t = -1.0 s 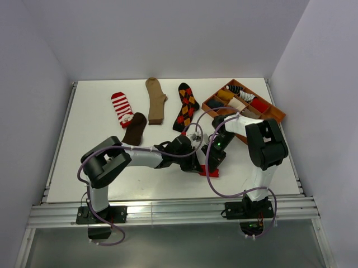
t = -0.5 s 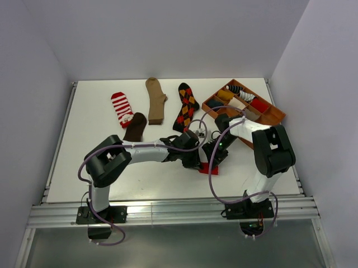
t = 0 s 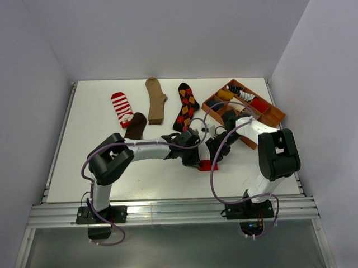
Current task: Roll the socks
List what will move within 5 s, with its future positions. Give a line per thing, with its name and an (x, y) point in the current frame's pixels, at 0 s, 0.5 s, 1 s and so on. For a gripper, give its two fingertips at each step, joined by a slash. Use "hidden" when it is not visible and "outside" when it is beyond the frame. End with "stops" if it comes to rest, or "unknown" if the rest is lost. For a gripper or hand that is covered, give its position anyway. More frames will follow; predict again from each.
robot's left gripper: (201, 167)/(201, 167) (201, 167)/(201, 167) (200, 169)/(200, 169) (200, 170)/(200, 170) (200, 170)/(200, 170) (200, 170)/(200, 170) (200, 170)/(200, 170) (198, 167)/(198, 167) (195, 163)/(197, 162) (185, 138)/(187, 136) (180, 139)/(182, 138)
robot's right gripper: (211, 164)/(215, 160) (217, 157)/(221, 152) (219, 163)/(222, 154) (213, 175)/(214, 163) (210, 178)/(210, 166) (208, 177)/(206, 166) (207, 175)/(206, 166) (205, 172)/(204, 165) (203, 169)/(202, 163) (204, 168)/(204, 163) (206, 162)/(206, 158)

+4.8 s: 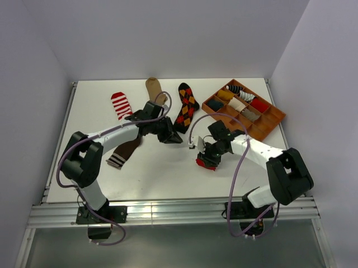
rolled red sock: (206, 164) (207, 152) (224, 114) (234, 111) (232, 113) (229, 115) (229, 115) (228, 115) (227, 116) stops
robot's left gripper: (181, 141)/(182, 141) (179, 131)/(181, 130) (176, 128)/(178, 127) (172, 125)/(173, 124) (171, 126)/(172, 125) (171, 126)/(172, 125) (171, 127)/(172, 126) (172, 126)/(174, 125) (174, 124)/(175, 123) (175, 122)/(176, 121) (174, 121)/(176, 120)
robot's right gripper: (206, 166)/(206, 161) (206, 154)/(208, 150) (221, 115)/(224, 112) (232, 108)/(236, 105) (225, 113)/(228, 110) (224, 117)/(227, 114) (223, 119)/(226, 117) (222, 119)/(227, 115) (221, 118)/(230, 113) (219, 113)/(231, 106) (220, 95)/(235, 86)

